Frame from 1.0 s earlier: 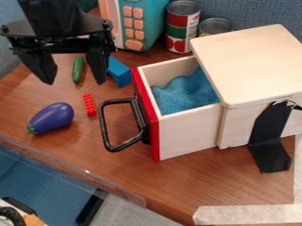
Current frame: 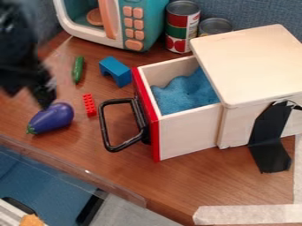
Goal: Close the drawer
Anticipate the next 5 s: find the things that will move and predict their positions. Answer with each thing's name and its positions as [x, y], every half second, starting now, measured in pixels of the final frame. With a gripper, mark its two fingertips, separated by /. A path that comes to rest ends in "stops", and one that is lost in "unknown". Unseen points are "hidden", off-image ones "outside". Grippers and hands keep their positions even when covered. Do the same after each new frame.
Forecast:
wooden drawer with red front and black handle: [176, 107] [176, 107] [176, 107] [176, 107] [177, 107] [180, 106] [195, 102] [215, 98] [227, 96] [235, 94] [235, 94]
black robot gripper: [11, 96]/[46, 108] [11, 112]/[35, 134] [24, 127]/[42, 155] [38, 128]/[55, 155] [54, 128]/[71, 155] [72, 128]/[89, 154] [88, 126]/[108, 149] [106, 115]/[126, 136] [118, 109]/[139, 130] [124, 110]/[147, 130] [101, 100]/[126, 118]

